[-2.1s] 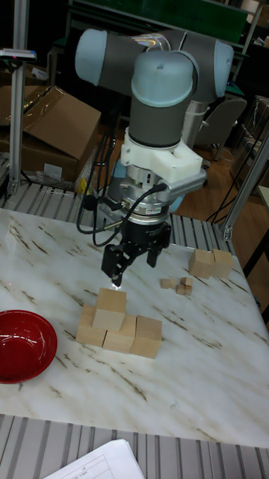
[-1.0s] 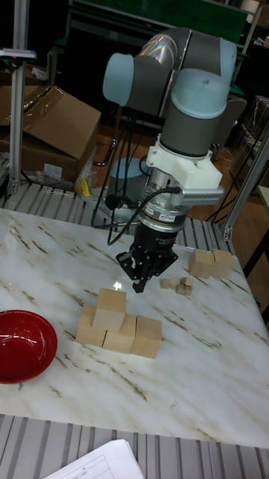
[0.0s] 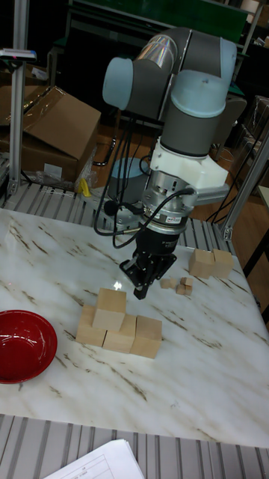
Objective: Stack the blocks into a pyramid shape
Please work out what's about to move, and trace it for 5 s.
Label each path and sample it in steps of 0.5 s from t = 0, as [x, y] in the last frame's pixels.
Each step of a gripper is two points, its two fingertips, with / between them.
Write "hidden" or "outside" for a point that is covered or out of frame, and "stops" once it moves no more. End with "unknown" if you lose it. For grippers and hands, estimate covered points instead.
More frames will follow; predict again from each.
black two-finger gripper: [140, 298]/[142, 297] [150, 300]/[153, 298] [161, 299]/[164, 297] [176, 290]/[179, 289] [192, 282]/[195, 281] [208, 278]/[211, 277] [224, 274]/[227, 273] [223, 275]/[226, 274] [217, 275]/[220, 274] [212, 274]/[215, 273] [217, 275]/[220, 274]

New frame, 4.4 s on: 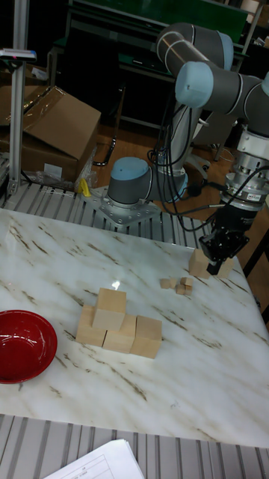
black two-finger gripper: [211, 274]/[214, 273] [216, 275]/[219, 273] [221, 276]/[224, 274] [223, 273]/[225, 272] [222, 266]/[224, 265] [220, 260]/[222, 258] [217, 254]/[219, 253] [214, 248]/[216, 247] [215, 250]/[217, 249] [212, 249]/[214, 248] [208, 247]/[210, 246]

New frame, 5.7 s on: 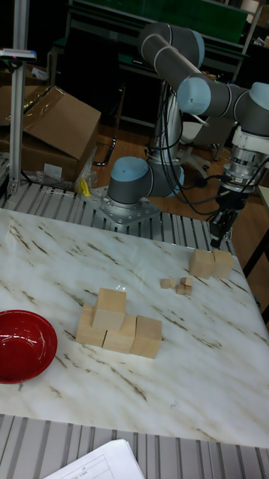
black two-finger gripper: [214, 247]/[216, 245] [213, 245]/[215, 243] [212, 243]/[214, 241] [211, 241]/[212, 239] [211, 242]/[211, 236] [212, 245]/[209, 234] [213, 248]/[206, 234] [212, 251]/[206, 236] [210, 255]/[206, 239] [208, 259]/[206, 243] [207, 258]/[205, 242]

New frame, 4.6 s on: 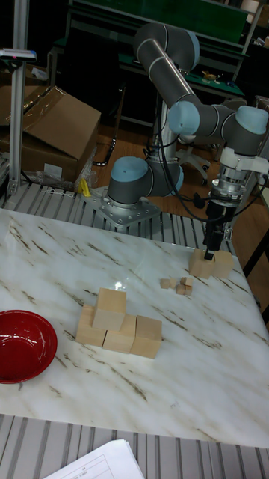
black two-finger gripper: [208, 259]/[206, 244] [206, 258]/[205, 242] [204, 256]/[203, 239] [204, 256]/[203, 240] [205, 258]/[204, 241] [207, 261]/[206, 244] [209, 265]/[207, 247] [208, 267]/[207, 249] [207, 268]/[206, 251] [207, 270]/[205, 253] [206, 271]/[205, 257]

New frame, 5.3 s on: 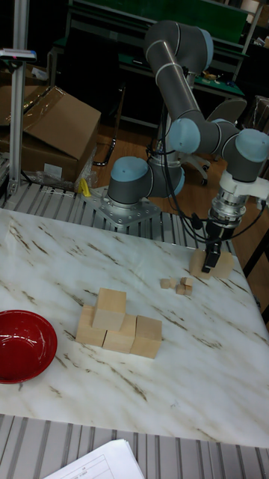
large wooden cube: [202, 264] [201, 257] [201, 251] [199, 247] [197, 243] [200, 247] [203, 249] [203, 250] [203, 250] [197, 254] [188, 260]
black two-finger gripper: [206, 272]/[204, 260] [204, 264]/[204, 253] [203, 257]/[203, 246] [200, 252]/[203, 242] [198, 249]/[201, 239] [199, 251]/[205, 241] [200, 252]/[208, 244] [200, 253]/[208, 244] [200, 253]/[208, 244] [195, 257]/[203, 248] [186, 265]/[193, 254]

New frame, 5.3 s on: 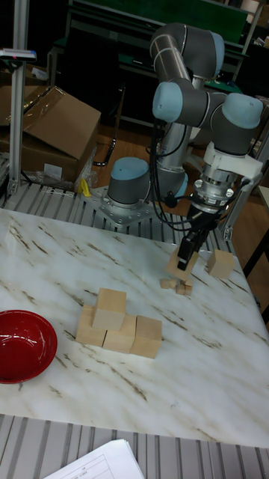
large wooden cube: [182, 264] [182, 267] [182, 269] [181, 271] [180, 272] [179, 274] [175, 279] [171, 284] [169, 288] [170, 290] [170, 291]
black two-finger gripper: [181, 269]/[188, 258] [181, 271]/[188, 260] [180, 273]/[188, 263] [179, 275]/[188, 264] [177, 276]/[187, 266] [176, 278]/[186, 267] [172, 284]/[182, 272] [168, 289]/[179, 277] [164, 294]/[176, 281] [165, 295]/[177, 283] [165, 296]/[178, 284]

